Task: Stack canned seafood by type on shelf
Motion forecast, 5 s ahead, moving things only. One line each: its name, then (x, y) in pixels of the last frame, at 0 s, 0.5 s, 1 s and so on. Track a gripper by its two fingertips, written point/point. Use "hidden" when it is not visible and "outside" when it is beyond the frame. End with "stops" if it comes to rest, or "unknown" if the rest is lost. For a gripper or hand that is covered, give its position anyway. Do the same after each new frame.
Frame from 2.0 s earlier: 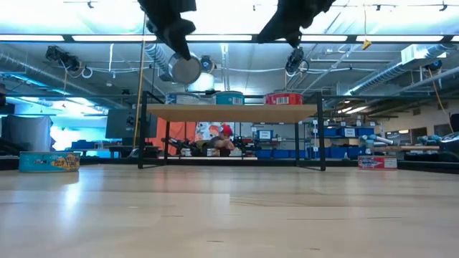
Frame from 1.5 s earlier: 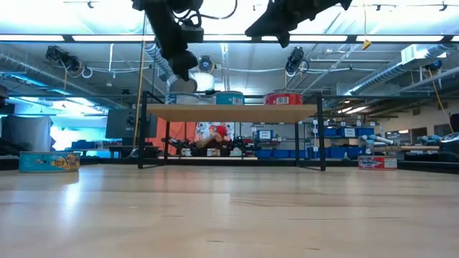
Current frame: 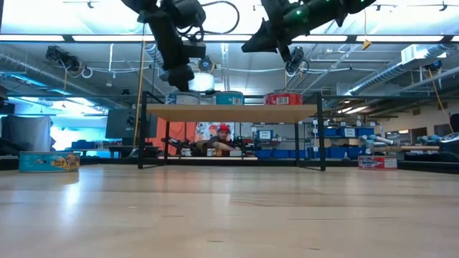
blue tuna can: (182, 100) (178, 122) (174, 144) (169, 156) (164, 161) stops
robot's left gripper: (185, 88)/(188, 95) (185, 90)/(187, 93) (200, 74)/(200, 74) (204, 74)/(204, 74) (195, 97)/(195, 97) (194, 102)/(194, 102) (192, 101)/(192, 101) (194, 93)/(194, 93) (202, 75)/(202, 75) (182, 98)/(182, 98) (163, 126)/(163, 126)
robot's right gripper: (242, 50)/(242, 50) (242, 49)/(242, 49) (240, 46)/(240, 46) (240, 44)/(240, 44) (240, 43)/(240, 43) (240, 44)/(240, 44) (240, 44)/(240, 44) (240, 44)/(240, 44) (241, 47)/(241, 47) (247, 63)/(247, 63) (209, 79)/(209, 79)

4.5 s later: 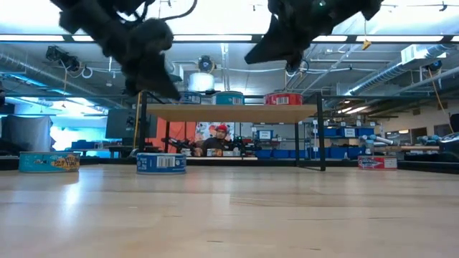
blue tuna can: (161, 163) (161, 163) (161, 163) (164, 164) (178, 165) (178, 165) (175, 160) (170, 151) (173, 147) (167, 146) (160, 145)
robot's left gripper: (182, 98)/(182, 98) (163, 126)/(163, 126) (160, 144)/(160, 144) (167, 136)/(167, 136) (179, 150)/(179, 150) (186, 131)/(186, 131) (184, 155)/(184, 155) (186, 158)/(186, 158) (184, 161)/(184, 161) (184, 156)/(184, 156) (177, 143)/(177, 143)
robot's right gripper: (247, 63)/(247, 63) (209, 79)/(209, 79) (203, 87)/(203, 87) (208, 93)/(208, 93) (209, 94)/(209, 94) (217, 114)/(218, 114) (179, 153)/(180, 153) (182, 155)/(182, 155) (186, 122)/(186, 122) (187, 118)/(187, 118) (196, 77)/(196, 77)

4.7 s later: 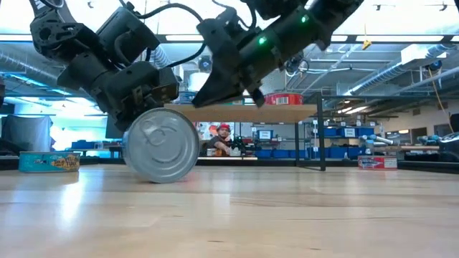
robot's left gripper: (182, 156)/(182, 156) (166, 131)/(166, 131) (140, 119)/(140, 119) (139, 74)/(139, 74) (137, 47)/(132, 42) (148, 45)/(148, 45) (144, 52)/(142, 49) (146, 80)/(131, 63) (157, 115)/(138, 107) (166, 110)/(145, 106) (157, 124)/(132, 122)
robot's right gripper: (195, 105)/(195, 105) (191, 87)/(191, 88) (178, 125)/(178, 126) (178, 118)/(178, 119) (186, 53)/(186, 54) (168, 99)/(168, 100) (188, 127)/(189, 128) (187, 124)/(188, 125) stops

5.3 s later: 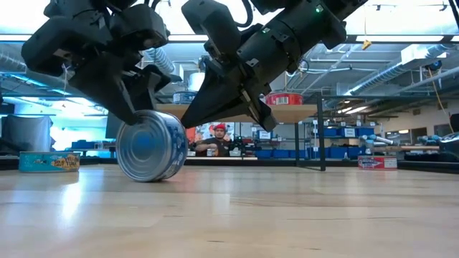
blue tuna can: (151, 145) (164, 105) (175, 69) (178, 75) (182, 94) (181, 98) stops
robot's left gripper: (154, 126)/(133, 124) (150, 124)/(138, 120) (170, 47)/(169, 50) (175, 63)/(176, 68) (181, 82)/(181, 88) (173, 86)/(172, 94) (169, 91)/(170, 96) (185, 71)/(186, 71) (208, 71)/(208, 71) (198, 77)/(198, 77) (193, 91)/(193, 91)
robot's right gripper: (185, 124)/(186, 124) (187, 110)/(188, 110) (221, 65)/(221, 66) (226, 61)/(226, 61) (227, 60)/(227, 61) (228, 60)/(228, 61) (236, 58)/(236, 59) (240, 59)/(240, 59) (253, 67)/(253, 67) (283, 61)/(283, 61) (307, 59)/(307, 59)

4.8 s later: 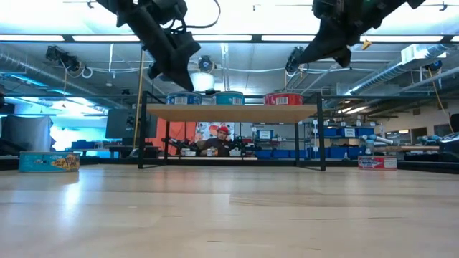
red tuna can: (377, 163) (377, 163) (377, 163) (377, 163) (377, 163) (381, 163) (392, 164) (386, 166) (364, 168) stops
robot's left gripper: (193, 91)/(193, 91) (188, 94)/(188, 94) (203, 64)/(203, 64) (227, 12)/(227, 12) (228, 5)/(228, 5) (228, 7)/(228, 7) (227, 12)/(227, 12) (227, 13)/(227, 13) (226, 18)/(226, 18) (226, 20)/(226, 20) (225, 22)/(225, 22)
robot's right gripper: (299, 61)/(299, 62) (312, 54)/(312, 55) (327, 69)/(328, 70) (367, 107)/(367, 107) (376, 147)/(377, 147) (387, 161)/(387, 161) (399, 161)/(399, 161) (391, 158)/(391, 158) (358, 156)/(358, 156) (366, 144)/(365, 148) (355, 165)/(353, 163)

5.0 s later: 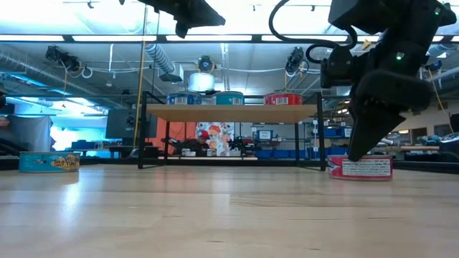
red tuna can: (360, 168) (362, 169) (366, 170) (365, 169) (363, 166) (360, 144) (416, 183) (429, 191) (429, 191) (380, 187) (308, 181)
robot's left gripper: (225, 22)/(225, 22) (225, 23)/(225, 22) (225, 23)/(225, 23) (224, 26)/(224, 26) (224, 27)/(224, 27) (223, 27)/(224, 27) (224, 25)/(224, 25) (227, 14)/(227, 14) (218, 49)/(218, 49) (228, 76)/(228, 76) (234, 123)/(234, 123)
robot's right gripper: (355, 165)/(353, 163) (358, 166)/(358, 166) (352, 115)/(352, 115) (396, 161)/(385, 159) (389, 169)/(387, 168) (362, 107)/(362, 108) (326, 67)/(326, 68) (399, 43)/(399, 45) outside outside (341, 177)/(340, 177)

